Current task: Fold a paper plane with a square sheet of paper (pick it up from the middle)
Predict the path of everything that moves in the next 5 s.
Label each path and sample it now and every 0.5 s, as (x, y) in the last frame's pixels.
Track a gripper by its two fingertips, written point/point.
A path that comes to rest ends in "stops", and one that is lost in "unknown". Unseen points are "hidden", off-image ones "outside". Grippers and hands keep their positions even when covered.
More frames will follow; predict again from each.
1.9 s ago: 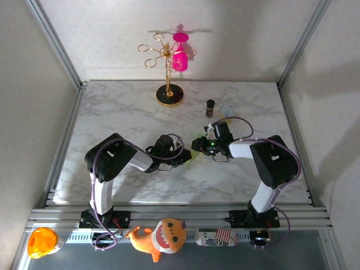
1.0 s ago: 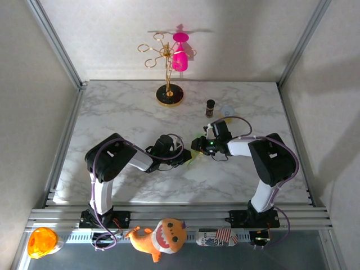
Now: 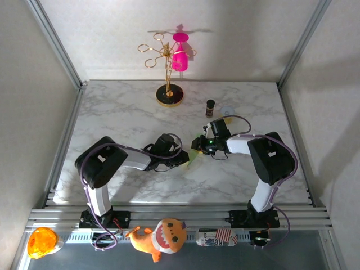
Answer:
robot's left gripper: (188, 160)/(189, 159) (193, 152)/(194, 152) (195, 156)/(195, 156) (195, 158)/(195, 158) (194, 158)/(194, 158) (193, 159)/(193, 159) (191, 161)/(191, 161) (189, 164)/(189, 164) (183, 168)/(183, 168) (192, 156)/(192, 156) (192, 159)/(192, 159)

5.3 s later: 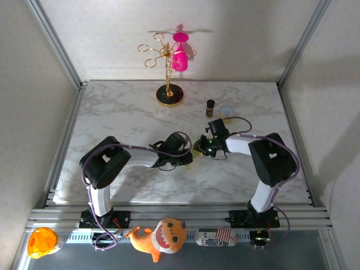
robot's left gripper: (192, 160)/(192, 160) (191, 160)/(191, 160) (191, 160)/(191, 160) (196, 152)/(196, 152) (195, 155)/(195, 155) stops
robot's right gripper: (194, 149)/(196, 151) (197, 139)/(199, 140) (201, 144)/(203, 145) (201, 144)/(202, 145) (200, 143)/(201, 143) (196, 147)/(198, 147) (199, 145)/(201, 146) (207, 143)/(208, 144) (217, 135)/(218, 136) (196, 150)/(196, 150) (212, 141)/(212, 141)

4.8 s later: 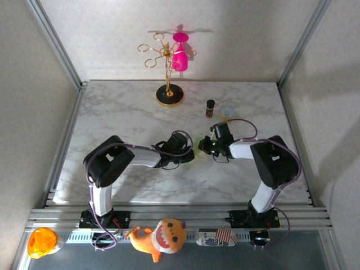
green folded paper: (197, 148) (196, 149) (196, 150) (195, 151) (194, 153) (192, 150) (180, 144) (169, 146) (173, 151) stops
robot's left gripper: (193, 157)/(193, 157) (193, 157)/(193, 157) (171, 140)/(182, 136) (144, 142)/(161, 137) (142, 144)/(160, 139) (143, 145)/(160, 139) (134, 146)/(149, 137) (145, 147)/(152, 140) (159, 152)/(163, 147) (167, 151)/(169, 149) (168, 150)/(169, 149)
robot's right gripper: (199, 147)/(200, 147) (216, 138)/(216, 138) (209, 138)/(216, 141) (189, 144)/(199, 146) (194, 148)/(202, 150) (198, 148)/(200, 149) (182, 137)/(183, 137) (175, 143)/(175, 143) (181, 149)/(182, 149) stops

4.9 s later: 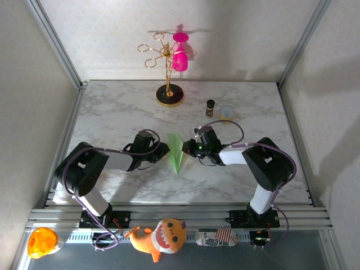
robot's left gripper: (168, 151)/(169, 149) (166, 148)/(166, 148) (163, 149)/(163, 149) (160, 151)/(161, 151) (161, 145)/(164, 143) (169, 150)/(173, 148) (170, 154)/(175, 152) (168, 151)/(175, 149) (173, 156)/(181, 154) (175, 158)/(182, 156) (175, 154)/(179, 154)

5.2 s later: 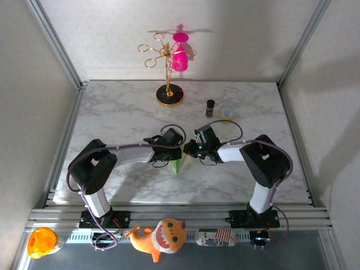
green folded paper: (178, 152) (178, 152) (178, 152) (178, 150) (178, 145) (177, 138) (176, 128) stops
robot's left gripper: (175, 154)/(178, 153) (175, 154)/(179, 154) (175, 155)/(181, 154) (174, 157)/(178, 157) (175, 155)/(175, 155) (174, 138)/(175, 138) (175, 132)/(176, 132) (173, 133)/(178, 133) (172, 133)/(179, 132) (172, 131)/(180, 131) (171, 124)/(180, 123)
robot's right gripper: (184, 150)/(184, 150) (184, 150)/(184, 150) (184, 150)/(184, 150) (184, 150)/(184, 150) (183, 149)/(187, 151) (200, 132)/(209, 137) (208, 135)/(218, 141) stops

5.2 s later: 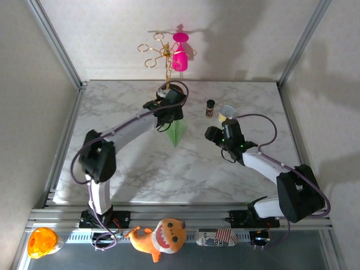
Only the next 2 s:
robot's left gripper: (167, 113)/(177, 111) (95, 123)/(114, 110) (80, 148)/(97, 134) (96, 135)/(115, 129) (100, 130)/(120, 125)
robot's right gripper: (209, 132)/(219, 138) (233, 110)/(253, 118) (255, 131)/(274, 139) (241, 129)/(260, 131) (241, 128)/(260, 130)

